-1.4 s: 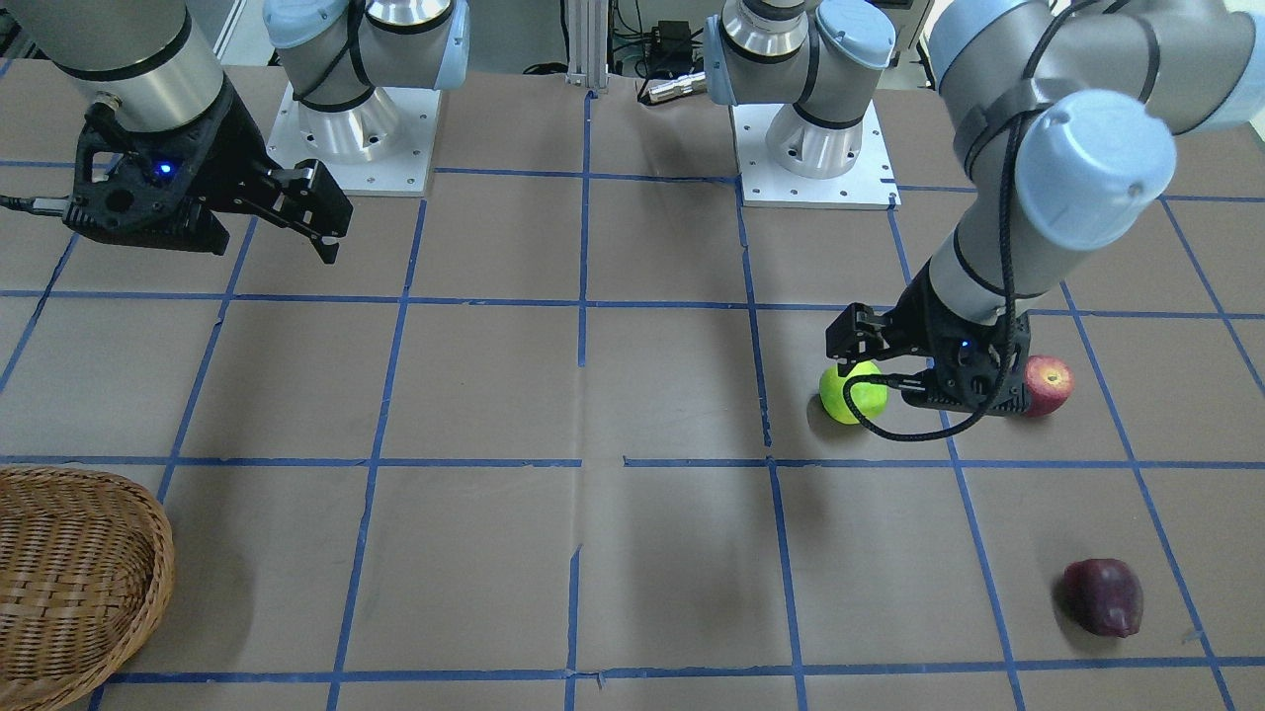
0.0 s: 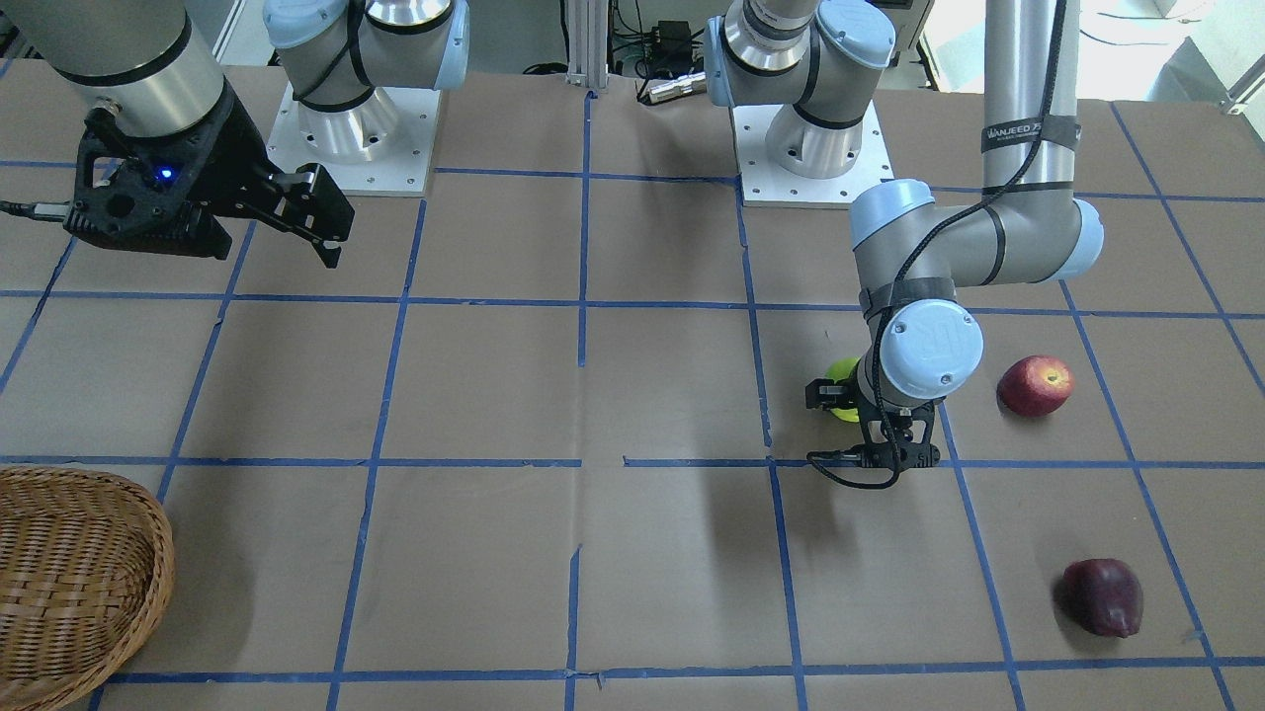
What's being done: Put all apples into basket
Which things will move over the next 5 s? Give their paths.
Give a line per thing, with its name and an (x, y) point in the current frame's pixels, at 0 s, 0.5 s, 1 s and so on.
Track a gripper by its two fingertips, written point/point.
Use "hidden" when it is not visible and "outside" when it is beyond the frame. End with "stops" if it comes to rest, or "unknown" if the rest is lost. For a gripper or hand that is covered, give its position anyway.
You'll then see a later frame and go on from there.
green apple: (854, 391) (841, 404) (828, 416) (750, 443) (647, 467) (598, 469) (573, 470) stops
robot's left gripper: (895, 400)/(827, 402) (890, 391)/(824, 393) (868, 400)/(809, 404) (786, 443)/(725, 453) (642, 460)/(579, 467) (626, 453)/(554, 458) (716, 450)/(638, 456) (927, 408)/(845, 417) (1049, 394)/(969, 391) (1100, 388)/(1027, 378) (1079, 394)/(1011, 380)
robot's right gripper: (333, 260)/(233, 253) (332, 262)/(232, 253) (330, 262)/(230, 254) (327, 265)/(227, 256) (323, 278)/(222, 269) (331, 293)/(233, 285) (344, 321)/(249, 313) (421, 390)/(331, 379) (565, 445)/(483, 439) (605, 459)/(530, 457) (608, 466)/(535, 463)

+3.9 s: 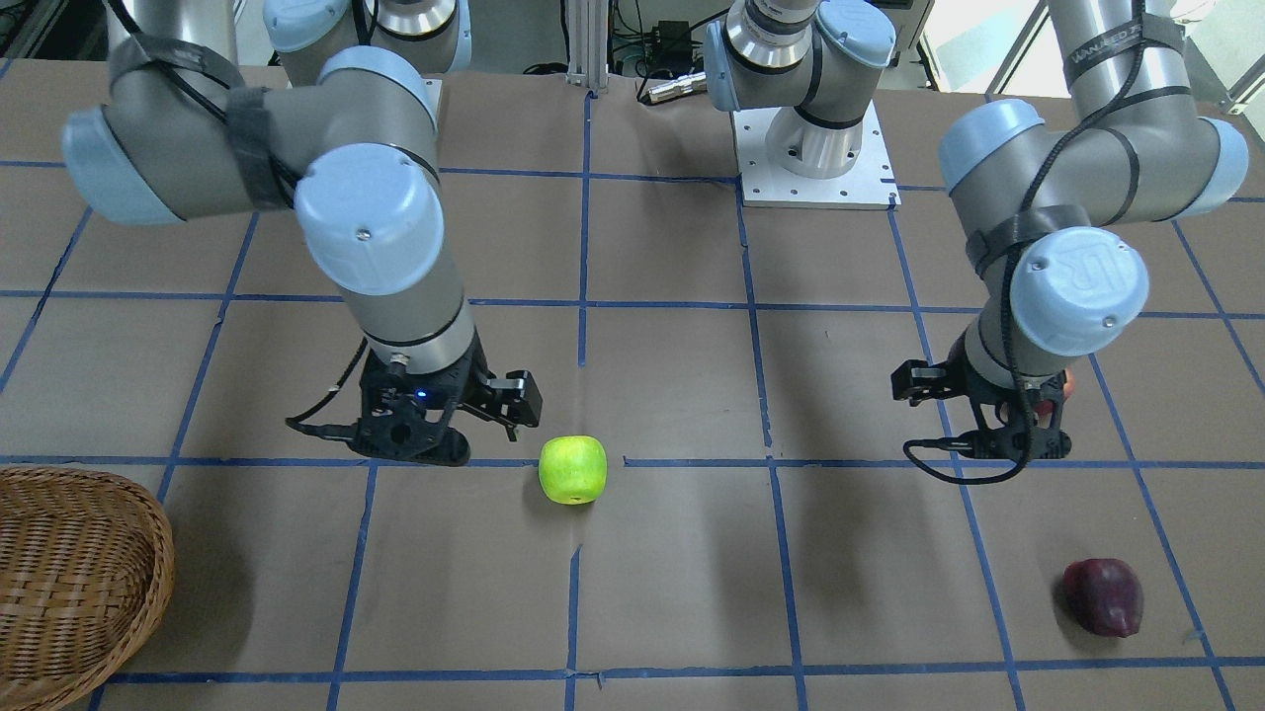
green apple: (573, 470) (573, 470) (573, 470) (574, 471) (575, 474) (374, 442) (145, 445) (2, 456) hidden hidden hidden
red apple: (1036, 385) (1036, 385) (1036, 385) (1036, 385) (1036, 385) (1019, 417) (861, 437) (711, 448) (652, 452) (592, 456) (585, 456)
robot's left gripper: (1020, 395)/(939, 395) (1099, 388)/(1025, 380) (1086, 392)/(1017, 379) (1068, 398)/(1002, 384) (1067, 399)/(1013, 388) (1063, 428)/(1003, 420) (894, 446)/(832, 451) (684, 450)/(625, 462) (629, 444)/(573, 456) (622, 439)/(551, 454) (696, 455)/(622, 467)
robot's right gripper: (536, 437)/(452, 430) (603, 457)/(527, 454) (606, 463)/(533, 461) (611, 469)/(540, 467) (605, 476)/(542, 472) (435, 452)/(367, 430) (144, 442)/(64, 422) outside outside outside outside

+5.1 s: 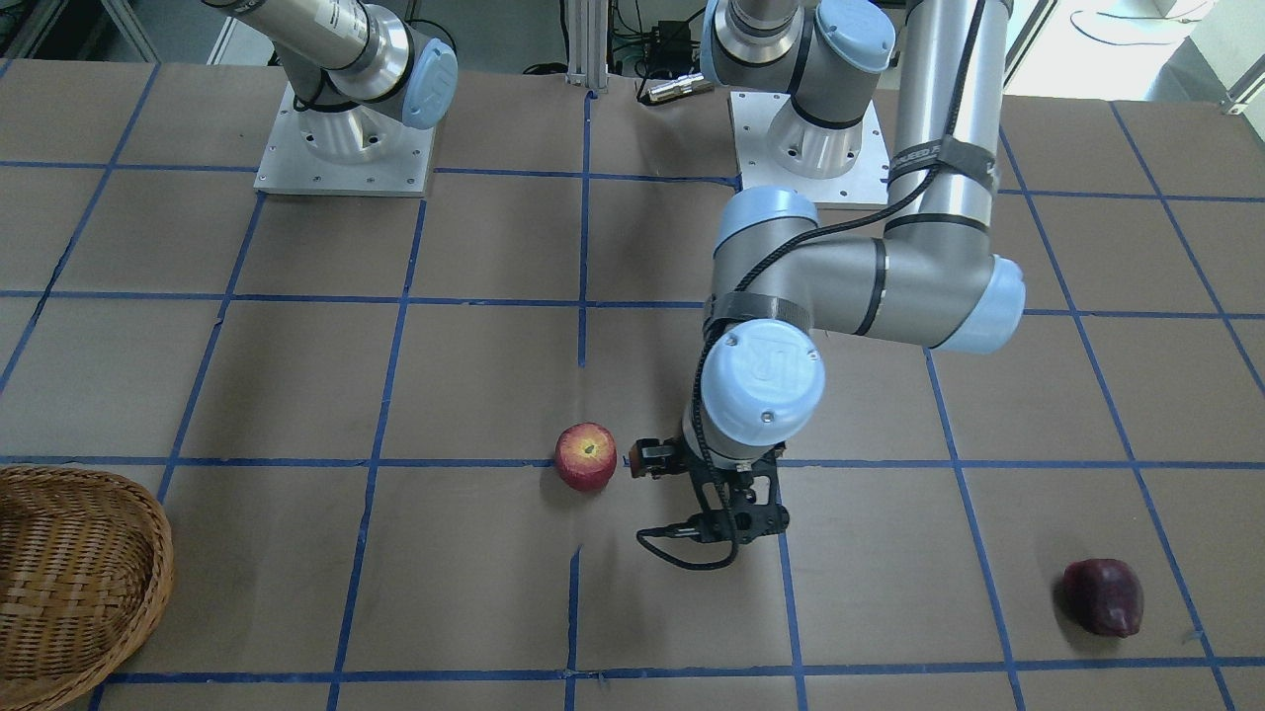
red apple: (585, 456) (585, 456) (585, 456) (585, 456) (585, 456) (578, 457) (571, 457) (563, 458) (333, 432) (124, 466) (4, 518)
dark purple apple: (1101, 596) (1101, 596) (1101, 596) (1101, 596) (1101, 596) (1041, 567) (971, 533) (900, 498) (737, 474) (631, 459) (581, 450)
robot's left gripper: (729, 458)/(654, 468) (924, 489)/(841, 495) (1090, 580)/(1001, 583) (1171, 624)/(1081, 616) (1149, 614)/(1065, 601) (1138, 594)/(1071, 582) (1078, 557)/(1014, 548) (945, 498)/(885, 502) (763, 463)/(704, 479) (634, 440)/(578, 457) (619, 435)/(553, 453)
robot's right gripper: outside (33, 488)/outside (310, 445)/(216, 437) (539, 459)/(459, 442) (611, 465)/(539, 446) (620, 466)/(551, 449) (620, 460)/(553, 444) (603, 462)/(547, 450) (412, 437)/(345, 424) (105, 458)/(25, 457) (34, 526)/outside

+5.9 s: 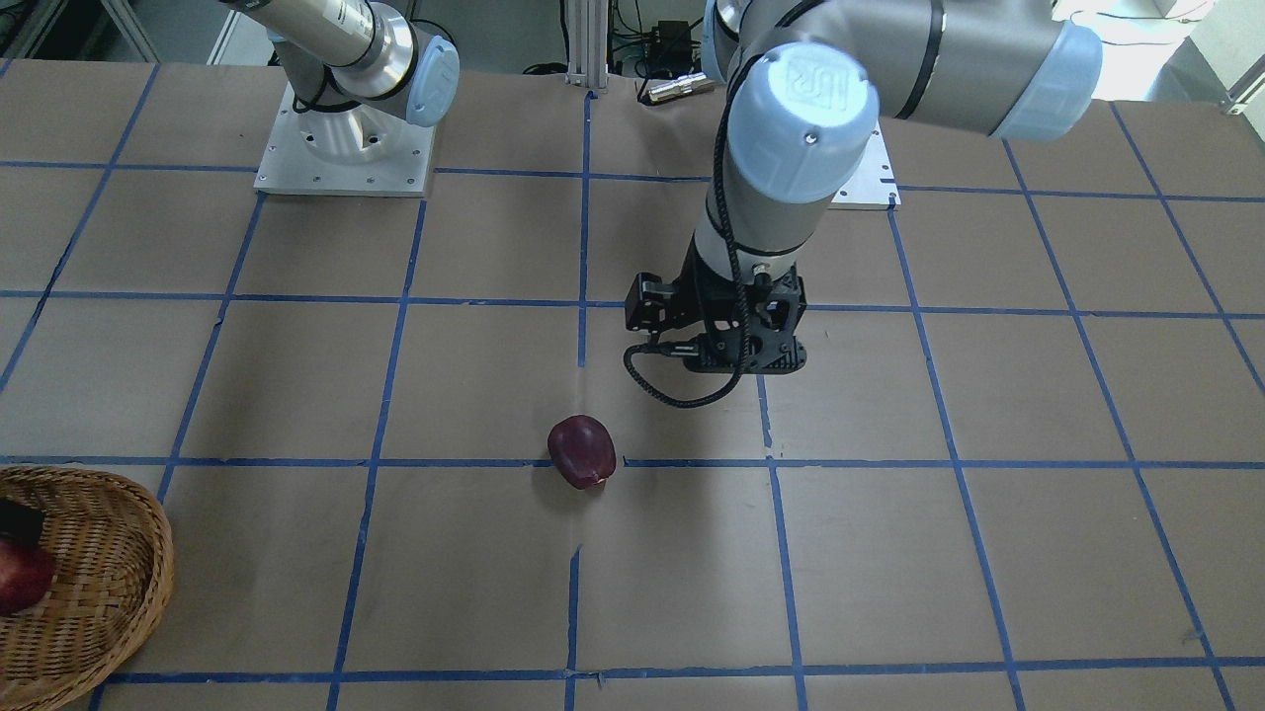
dark purple apple: (581, 450) (581, 450) (581, 450) (581, 450) (581, 450) (581, 451) (557, 482) (393, 494) (217, 506) (70, 517) (76, 530)
robot's left gripper: (740, 343)/(654, 342) (827, 314)/(738, 302) (863, 310)/(773, 304) (888, 304)/(799, 301) (881, 305)/(792, 305) stops
robot's right gripper: (33, 538)/outside (118, 482)/(24, 483) (401, 438)/(314, 450) (570, 445)/(493, 463) (617, 439)/(546, 454) (617, 440)/(552, 455) (595, 474)/(535, 480) (363, 458)/(293, 451) (150, 479)/(73, 474) (111, 530)/(32, 526) (118, 547)/(30, 541)

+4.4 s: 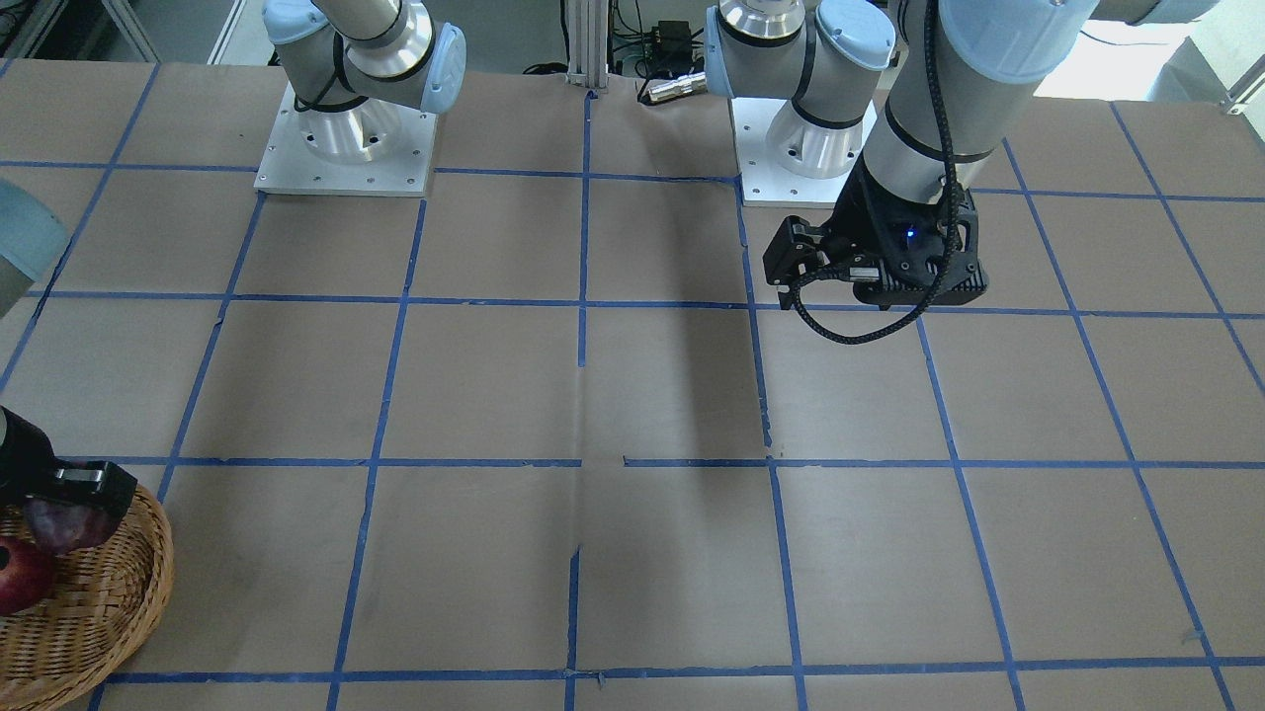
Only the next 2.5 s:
dark purple apple: (69, 515) (75, 528) (81, 540) (85, 549) stops
robot's right gripper: (113, 522)/(34, 518) (117, 548)/(37, 542) (112, 511)/(11, 505) (242, 381)/(141, 379) (360, 281)/(263, 286) (345, 259)/(246, 262)

